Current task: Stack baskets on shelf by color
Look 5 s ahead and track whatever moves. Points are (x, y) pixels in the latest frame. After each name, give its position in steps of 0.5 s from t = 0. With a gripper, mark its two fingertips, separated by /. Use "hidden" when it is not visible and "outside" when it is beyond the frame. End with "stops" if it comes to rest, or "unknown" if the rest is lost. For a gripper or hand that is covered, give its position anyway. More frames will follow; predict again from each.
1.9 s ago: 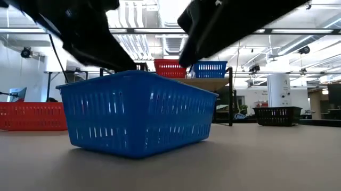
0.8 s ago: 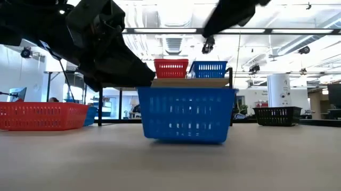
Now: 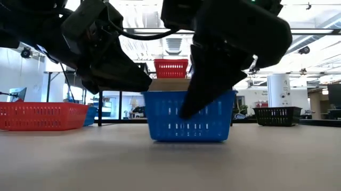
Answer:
blue plastic basket: (189, 115) (216, 14) (207, 40) (207, 55) (208, 59) (208, 65) stops
black plastic basket: (277, 116) (277, 116) (277, 116) (277, 116) (277, 116) (277, 116) (277, 116) (277, 116) (277, 116) (241, 108) (193, 109)
robot's left gripper: (145, 88)/(147, 83) (143, 91)/(145, 86) (143, 91)/(145, 86) (143, 91)/(145, 86) (143, 91)/(145, 86) (143, 91)/(145, 86) (143, 91)/(145, 86) (147, 88)/(149, 84) (147, 88)/(150, 83) (157, 47)/(157, 41) (165, 35)/(161, 34)
robot's right gripper: (175, 128)/(176, 125) (212, 22)/(212, 22) (207, 45)/(207, 45) (206, 58)/(206, 58) (207, 58)/(207, 58) (209, 48)/(208, 49) (259, 75)/(259, 75) (268, 108)/(271, 107) (272, 123)/(274, 121) (262, 126)/(262, 126) (195, 133)/(195, 133)

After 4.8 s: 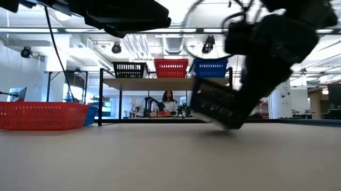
black plastic basket: (220, 103) (159, 105) (138, 106) (136, 87) (130, 52) (124, 16) (126, 34) (128, 51) (130, 68) stops
robot's left gripper: (167, 25)/(165, 20) (155, 66)/(149, 69) (134, 95)/(130, 96) (130, 99)/(128, 99) (127, 91)/(127, 91) outside (123, 26)/(123, 26) (128, 46)/(128, 46) (127, 48)/(126, 49) (127, 30)/(126, 29) (119, 46)/(116, 44)
robot's right gripper: (221, 125)/(221, 125) (156, 118)/(156, 118) (141, 117)/(142, 117) (135, 109)/(137, 108) (175, 64)/(179, 58) (232, 61)/(234, 59) (231, 61)/(234, 59) (230, 60)/(233, 58) (230, 60)/(233, 58) (234, 70)/(235, 68) (334, 39)/(314, 50)

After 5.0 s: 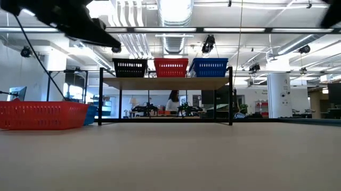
red plastic basket: (38, 116) (38, 116) (38, 116) (37, 115) (59, 94) (119, 40) (158, 17) (164, 38) (170, 59) (172, 66) (172, 66)
robot's left gripper: (119, 46)/(116, 44) (68, 87)/(69, 86) (81, 83)/(85, 82) (75, 100)/(84, 100) (77, 112)/(79, 112) (110, 32)/(110, 31) (168, 6)/(168, 6) (169, 51)/(169, 51) (169, 53)/(170, 53) (169, 41)/(170, 41) (113, 35)/(113, 33)
robot's right gripper: (334, 39)/(314, 50) outside outside outside outside outside outside/(337, 48) outside/(331, 43) outside/(332, 43) outside/(332, 43) (330, 43)/(323, 43)

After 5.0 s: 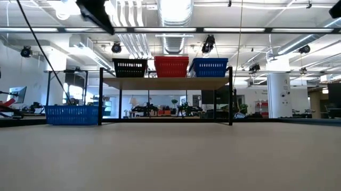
blue plastic basket: (75, 115) (75, 115) (75, 115) (75, 115) (75, 115) (67, 115) (59, 112) (89, 113) (135, 113) (174, 109) (200, 102)
robot's left gripper: (113, 35)/(113, 33) (65, 82)/(67, 83) (60, 102)/(62, 105) (57, 102)/(59, 106) (65, 103)/(61, 107) (62, 108)/(60, 109) (58, 98)/(57, 98) (55, 99)/(54, 99) (128, 107)/(127, 107) (149, 95)/(148, 95) (161, 87)/(157, 88)
robot's right gripper: (330, 43)/(323, 43) (331, 53)/(323, 52) (323, 45)/(316, 44) (322, 45)/(316, 44) (322, 45)/(317, 44) (322, 45)/(316, 44) (322, 45)/(317, 44) (310, 47)/(305, 47) (236, 74)/(226, 68) (216, 107)/(207, 99) (211, 121)/(210, 120)

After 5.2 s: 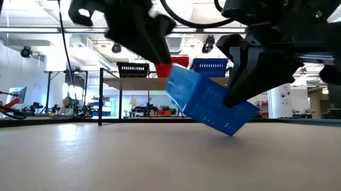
blue plastic basket: (211, 99) (207, 50) (204, 20) (207, 56) (210, 58) (210, 61) (210, 63) stops
robot's left gripper: (166, 65)/(157, 64) (130, 56)/(130, 57) (144, 71)/(145, 68) (149, 75)/(149, 72) (149, 75)/(149, 72) (142, 37)/(143, 30) (136, 38)/(136, 38) (138, 72)/(138, 72) (136, 58)/(136, 58) (130, 48)/(130, 48) (148, 55)/(148, 55)
robot's right gripper: (216, 121)/(216, 121) (238, 70)/(237, 70) (199, 23)/(199, 23) (205, 57)/(205, 57) (209, 59)/(208, 58) (208, 45)/(209, 44) (203, 67)/(203, 67) (203, 81)/(203, 81) (203, 76)/(203, 76) stops

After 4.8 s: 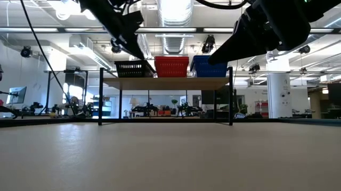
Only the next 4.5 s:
black plastic basket: hidden hidden hidden hidden hidden (207, 59) (185, 82) (159, 111) (152, 101) (155, 105)
robot's left gripper: (141, 59)/(141, 59) (143, 38)/(143, 38) (126, 39)/(126, 39) (140, 57)/(140, 57) (141, 52)/(141, 52) (107, 10)/(107, 10) (89, 2)/(86, 1) (121, 43)/(103, 45) (119, 77)/(99, 87) (132, 87)/(109, 97)
robot's right gripper: (203, 76)/(203, 75) (238, 37)/(237, 37) outside outside outside (274, 82)/(274, 82) (183, 96)/(183, 96) (189, 112)/(177, 105) (273, 64)/(258, 62) (297, 43)/(283, 41)

